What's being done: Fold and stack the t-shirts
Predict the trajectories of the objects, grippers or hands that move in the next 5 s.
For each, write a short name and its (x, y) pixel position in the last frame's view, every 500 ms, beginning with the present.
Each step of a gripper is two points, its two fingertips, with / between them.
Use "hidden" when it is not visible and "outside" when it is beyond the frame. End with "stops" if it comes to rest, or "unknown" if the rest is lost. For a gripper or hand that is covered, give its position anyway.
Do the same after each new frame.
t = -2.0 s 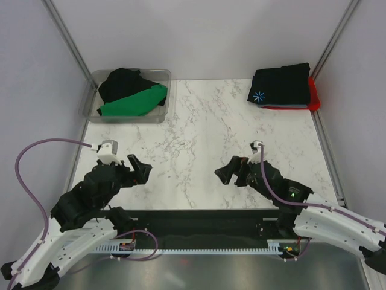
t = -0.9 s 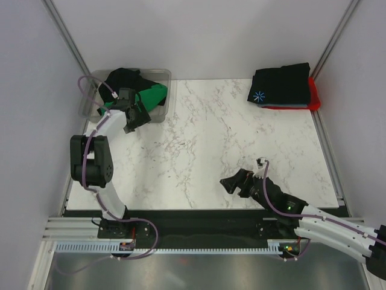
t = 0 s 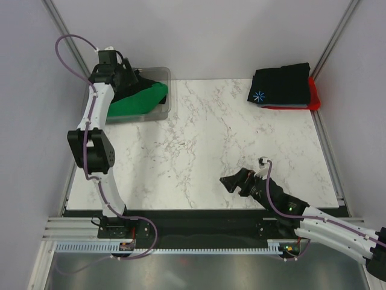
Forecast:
green t-shirt: (136, 101) (136, 101) (136, 101) (140, 88) (150, 65) (200, 105) (202, 171) (202, 171) (202, 171) (196, 159) (204, 150)
robot's left gripper: (120, 88)/(135, 81) (117, 106)/(129, 99) (126, 107)/(126, 107) (122, 62)/(122, 62) (150, 1)/(150, 1) (149, 38)/(156, 33) (150, 170)/(165, 159) (144, 180)/(159, 169) (144, 183)/(156, 173) (144, 152)/(144, 152) (132, 128)/(132, 128)
robot's right gripper: (221, 179)/(234, 181) (221, 179)/(234, 181) (221, 179)/(233, 180) (221, 179)/(234, 180) (222, 176)/(234, 178) (229, 176)/(241, 177) (226, 172)/(243, 175) (230, 178)/(247, 181) (229, 190)/(245, 191) (239, 165)/(239, 165) (273, 137)/(273, 137)

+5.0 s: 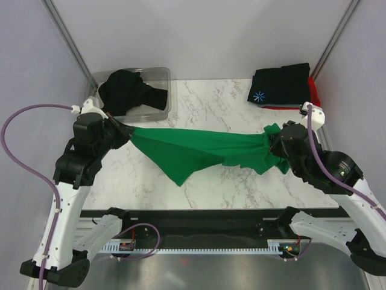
green t-shirt: (204, 150) (222, 165) stops
robot's left gripper: (132, 128)/(132, 128) (155, 157)/(155, 157) (146, 162)/(161, 155) (142, 172)/(155, 164) (142, 172)/(155, 164) (142, 172)/(155, 164) (142, 172)/(155, 164) (138, 175)/(150, 166) (142, 174)/(152, 165) (144, 165)/(153, 156) (146, 155)/(154, 147)
robot's right gripper: (273, 137)/(273, 137) (256, 148)/(269, 153) (255, 164)/(268, 170) (252, 179)/(263, 185) (257, 183)/(266, 189) (257, 183)/(264, 188) (259, 185)/(259, 185) (259, 173)/(259, 173) (258, 170)/(258, 170) stops

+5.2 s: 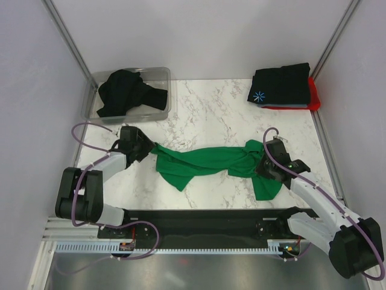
green t-shirt: (220, 164) (219, 164) (219, 164) (219, 164) (216, 158) (226, 143) (243, 155) (223, 178) (217, 171) stops
robot's left gripper: (147, 153)/(155, 144) (150, 147)/(155, 141) (151, 147)/(156, 142) (155, 139)/(155, 139) (149, 123)/(149, 123) (115, 95)/(115, 95) (70, 130)/(70, 130) (101, 102)/(101, 102) (127, 123)/(142, 110) (131, 154)/(145, 142) (144, 165)/(156, 154)
robot's right gripper: (256, 170)/(256, 170) (256, 172)/(256, 172) (256, 173)/(256, 173) (256, 173)/(256, 173) (257, 155)/(257, 155) (298, 103)/(298, 103) outside (348, 82)/(348, 82) (256, 99)/(276, 105) (250, 131)/(269, 137) (236, 129)/(253, 134)

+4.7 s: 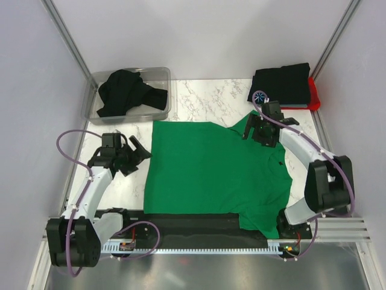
green t-shirt: (218, 170) (218, 170) (218, 170) (218, 169) (218, 169) (218, 168) (216, 157) (215, 149) stops
robot's left gripper: (138, 167)/(151, 155) (144, 166)/(157, 155) (146, 169)/(158, 159) (145, 167)/(157, 157) (148, 170)/(160, 160) (162, 165)/(175, 157) (156, 144)/(167, 134) (140, 152)/(152, 141) (138, 193)/(148, 180) (143, 182)/(146, 179) (147, 173)/(147, 173)
robot's right gripper: (244, 138)/(262, 144) (235, 128)/(251, 133) (233, 122)/(248, 127) (207, 87)/(222, 90) (241, 141)/(260, 145) (244, 154)/(262, 157) (235, 128)/(252, 131) (253, 135)/(273, 142) (258, 175)/(276, 185) (254, 183)/(271, 195) (253, 188)/(262, 195)

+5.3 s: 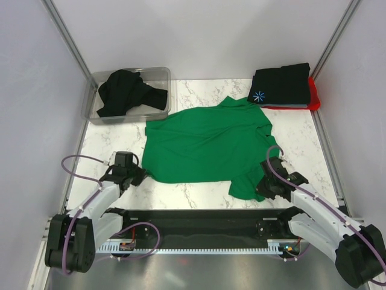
green t-shirt: (215, 148) (214, 148) (213, 141) (213, 133) (213, 131) (212, 132) (212, 132) (212, 132) (211, 138) (209, 151) (209, 160)
robot's left gripper: (146, 174)/(146, 174) (143, 174)/(143, 174) (140, 163)/(140, 163) (143, 146)/(143, 146) (134, 138)/(144, 126) (137, 166)/(146, 153) (144, 155)/(150, 146) (146, 144)/(146, 144) (138, 167)/(138, 167) (136, 185)/(142, 172) (122, 167)/(136, 153)
robot's right gripper: (257, 192)/(257, 192) (258, 186)/(258, 186) (259, 155)/(259, 155) (261, 125)/(261, 125) (251, 102)/(267, 111) (263, 146)/(276, 155) (267, 146)/(275, 152) (272, 144)/(272, 144) (276, 166)/(276, 166) (269, 173)/(278, 187) (263, 136)/(276, 147)

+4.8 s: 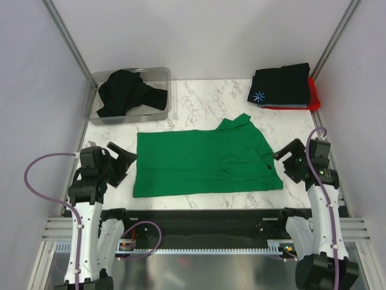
robot's left gripper: (126, 173)/(136, 156) (124, 164)/(138, 153) (127, 163)/(141, 153) (127, 163)/(141, 153) (126, 163)/(139, 153) (127, 152)/(137, 144) (130, 139)/(139, 132) (136, 134)/(144, 130) (141, 134)/(142, 134) (139, 131)/(139, 131) (137, 139)/(137, 139)
robot's right gripper: (272, 155)/(284, 170) (252, 115)/(261, 120) (248, 116)/(256, 120) (249, 117)/(250, 117) (247, 112)/(247, 112) (240, 116)/(240, 116) (242, 129)/(242, 129) (242, 135)/(242, 135) (242, 136)/(242, 136) (246, 134)/(246, 134) (253, 142)/(253, 142)

